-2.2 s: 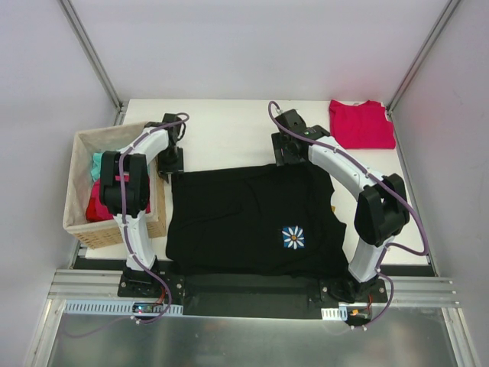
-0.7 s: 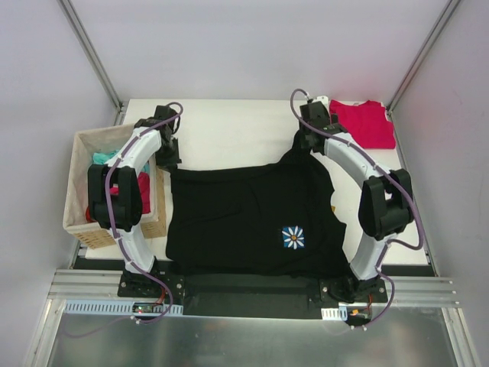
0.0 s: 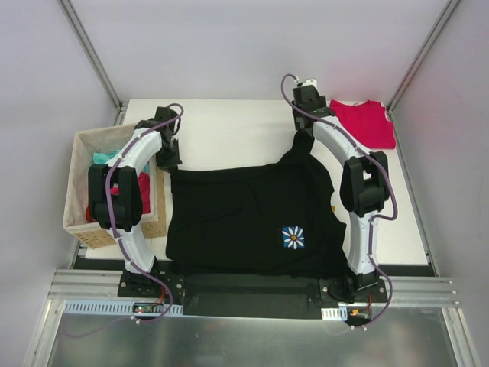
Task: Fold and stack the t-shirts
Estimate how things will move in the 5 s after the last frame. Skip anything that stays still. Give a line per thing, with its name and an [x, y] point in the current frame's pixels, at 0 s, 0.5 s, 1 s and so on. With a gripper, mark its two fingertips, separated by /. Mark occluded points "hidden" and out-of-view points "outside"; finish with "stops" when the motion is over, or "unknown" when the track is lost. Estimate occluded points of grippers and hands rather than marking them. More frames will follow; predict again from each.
black t-shirt with daisy print: [256, 219] [256, 219] [256, 219] [256, 219] [256, 219] [253, 214] [247, 203] [243, 200] [239, 198] [240, 176] [243, 146]
robot's left gripper: [173, 173]/[174, 172] [174, 173]/[174, 173] [173, 173]/[174, 173] [173, 173]/[174, 173] [173, 174]/[174, 174] [178, 154]/[179, 154] [155, 140]/[156, 140] [115, 162]/[117, 162] [59, 140]/[61, 141] [55, 96]/[57, 96] [101, 66]/[102, 67]
robot's right gripper: [306, 123]/[322, 121] [308, 129]/[321, 127] [296, 132]/[308, 129] [304, 132]/[313, 129] [310, 130]/[311, 130] [312, 126]/[312, 126] [336, 116]/[337, 116] [388, 131]/[389, 131] [437, 90]/[438, 90] [478, 54]/[479, 53] [424, 25]/[425, 24]

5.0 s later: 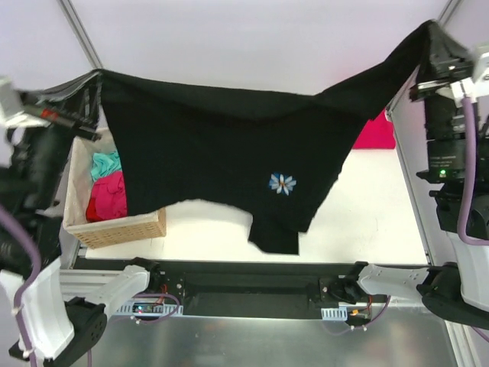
black t-shirt with daisy print: [243, 144] [251, 135] [245, 153] [241, 165] [243, 174] [246, 187] [252, 177] [242, 194] [240, 208] [246, 197] [247, 181]
robot's left gripper: [95, 68]/[96, 68] [72, 68]/[74, 68] [54, 57]/[56, 58] [44, 77]/[46, 77] [117, 80]/[119, 80] [121, 124]/[122, 124] [148, 124]/[149, 124] [122, 155]/[123, 155] [130, 132]/[131, 132] [194, 108]/[195, 108] [190, 117]/[191, 117]
robot's right gripper: [432, 19]/[433, 19] outside outside [450, 22]/[451, 22] [422, 46]/[423, 46] [360, 99]/[361, 99] [343, 108]/[344, 108] [338, 123]/[339, 123] [336, 109]/[337, 109] [322, 85]/[322, 85] [325, 101]/[325, 100]

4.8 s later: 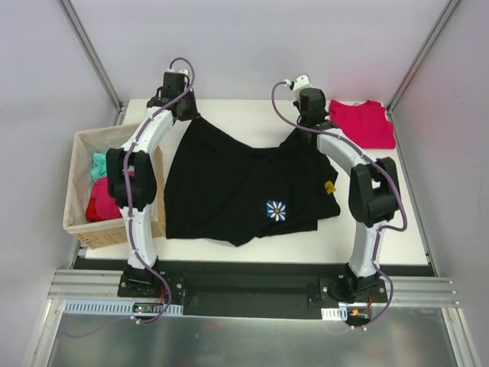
black t-shirt with daisy print: [246, 187] [248, 175] [240, 186] [233, 197] [226, 215] [220, 247] [222, 246] [247, 201] [260, 175] [253, 173] [253, 175]
robot's left gripper: [197, 115]/[197, 114] [181, 108]/[182, 108] [191, 113]/[192, 113] [141, 126]/[142, 126] [148, 160]/[149, 161] [137, 193]/[138, 195] [180, 149]/[181, 149] [190, 108]/[191, 108] [184, 105]/[184, 105] [157, 116]/[172, 107] [163, 139]/[184, 127]
robot's right gripper: [319, 106]/[319, 106] [324, 96]/[324, 96] [318, 98]/[318, 98] [358, 105]/[359, 104] [286, 156]/[286, 156] [244, 240]/[244, 240] [261, 115]/[262, 115] [338, 76]/[338, 76] [315, 102]/[315, 102] [315, 101]/[330, 97] [301, 120]/[326, 111]

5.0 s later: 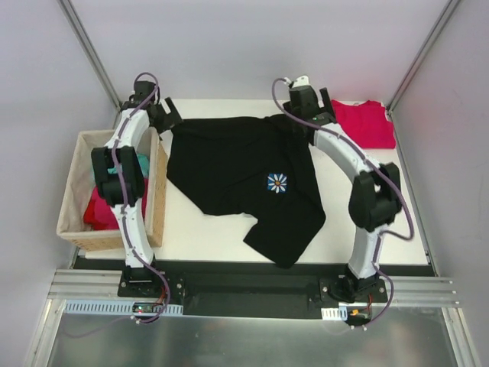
wicker laundry basket with clothes: [115, 190] [115, 190] [116, 190] [118, 193] [118, 193] [115, 195] [104, 198] [93, 202] stops
robot's left gripper: [161, 138]/[182, 126] [166, 131]/[191, 123] [168, 139]/[191, 131] [165, 116]/[186, 106] [229, 139]/[251, 142] [196, 187]/[221, 185] [166, 195]/[191, 187] [165, 199]/[189, 189] [188, 203]/[213, 199] stops
robot's right gripper: [304, 120]/[329, 112] [295, 167]/[319, 157] [285, 160]/[310, 149] [287, 164]/[311, 153] [287, 168]/[311, 157] [286, 193]/[310, 182] [285, 193]/[309, 182] [284, 195]/[308, 183] [275, 196]/[299, 184] [265, 214]/[288, 201] [272, 216]/[296, 204]

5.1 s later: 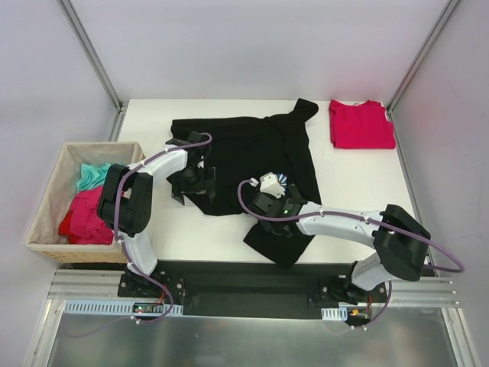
black t-shirt with daisy print: [253, 175] [252, 175] [252, 177] [252, 180] [252, 180] [252, 180] [252, 182] [251, 185] [251, 188] stops
robot's left gripper: [184, 203]/[210, 201] [183, 202]/[209, 201] [182, 200]/[208, 200] [182, 195]/[209, 194] [182, 193]/[209, 192] [182, 197]/[208, 197] [182, 202]/[208, 202] [185, 209]/[211, 209] [189, 219]/[215, 220] [200, 164]/[228, 163] [186, 173]/[211, 170]
robot's right gripper: [274, 217]/[298, 205] [271, 223]/[294, 213] [269, 222]/[295, 219] [288, 238]/[315, 233] [278, 216]/[305, 209] [281, 214]/[306, 209] [282, 220]/[308, 215] [291, 228]/[317, 224] [300, 230]/[328, 227] [290, 177]/[318, 175] [286, 179]/[311, 177]

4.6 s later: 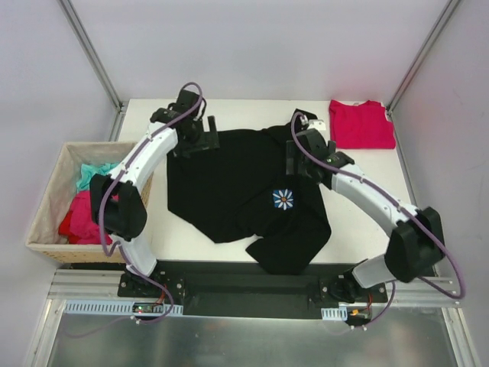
black t-shirt with daisy print: [252, 191] [252, 191] [252, 191] [253, 193] [255, 202] [258, 214] stops
robot's left gripper: [191, 156]/[217, 151] [185, 177]/[210, 175] [178, 187]/[203, 186] [180, 193]/[204, 192] [180, 208]/[205, 205] [179, 214]/[203, 211] [184, 166]/[211, 165] [173, 157]/[199, 157] [172, 159]/[198, 159] [171, 165]/[197, 164] [172, 166]/[198, 165]
robot's right gripper: [293, 166]/[321, 166] [284, 182]/[309, 180] [280, 194]/[304, 190] [280, 195]/[304, 192] [284, 202]/[309, 202] [296, 222]/[321, 223] [292, 177]/[321, 176] [312, 160]/[337, 158] [284, 163]/[308, 156] [291, 190]/[313, 182] [297, 190]/[305, 187]

